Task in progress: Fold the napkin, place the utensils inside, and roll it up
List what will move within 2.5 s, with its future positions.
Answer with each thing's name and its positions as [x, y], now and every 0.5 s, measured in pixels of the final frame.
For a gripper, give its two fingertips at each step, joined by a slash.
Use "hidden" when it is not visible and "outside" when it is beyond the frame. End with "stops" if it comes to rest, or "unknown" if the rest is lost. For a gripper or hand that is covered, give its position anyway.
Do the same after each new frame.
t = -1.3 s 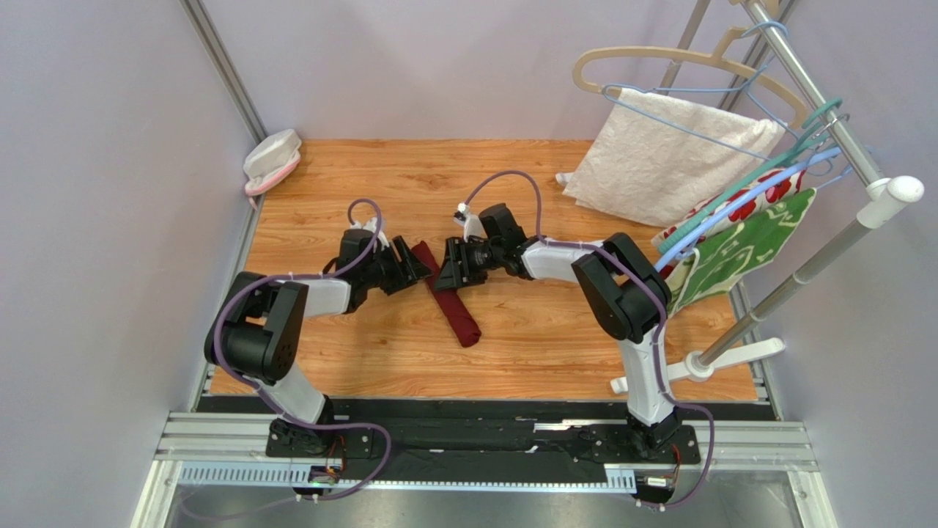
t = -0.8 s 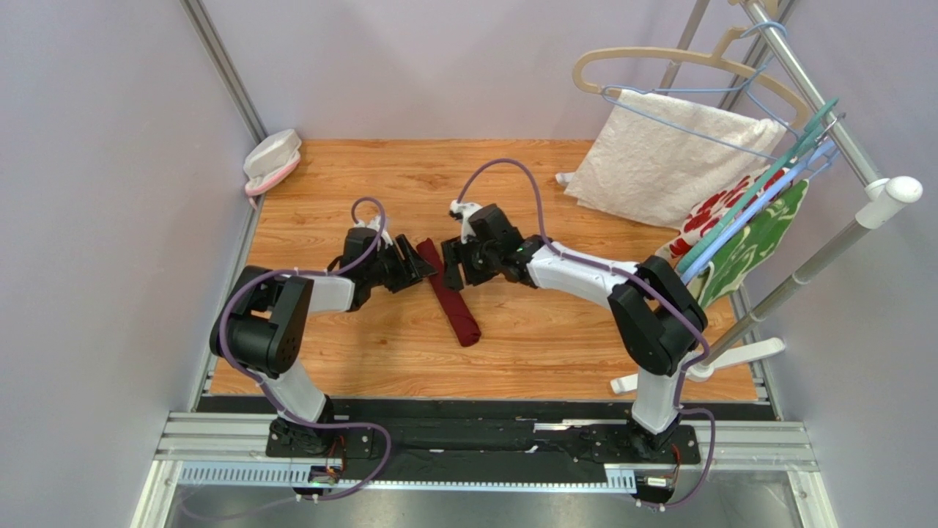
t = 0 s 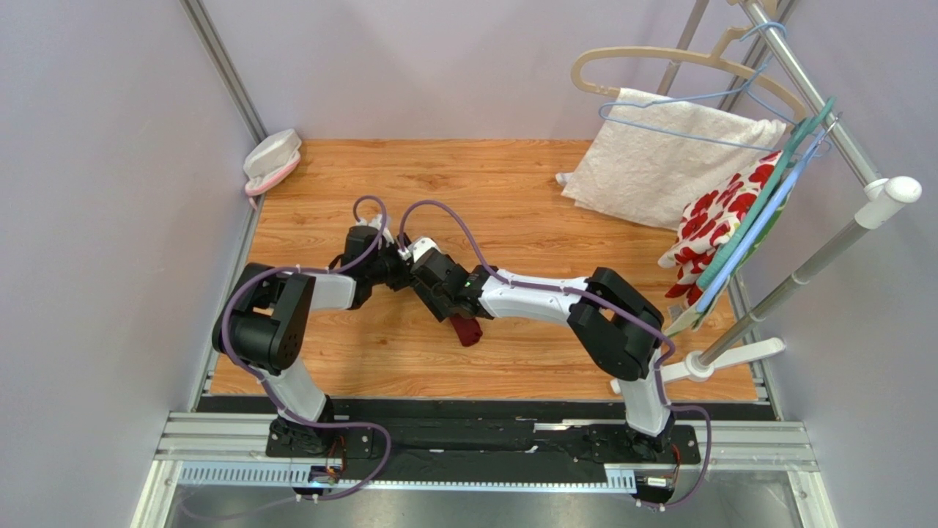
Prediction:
rolled dark red napkin: [446, 293] [450, 290] [454, 281] [444, 261] [436, 247] [432, 249]
left gripper: [425, 268]/[405, 235] [424, 267]/[405, 230] [396, 253]/[356, 222] [392, 255]/[352, 225] [387, 254]/[346, 225] [378, 255]/[337, 225]
right gripper: [435, 314]/[415, 282] [444, 309]/[429, 282] [454, 291]/[448, 256] [443, 271]/[440, 234] [433, 254]/[429, 218] [437, 242]/[429, 213]

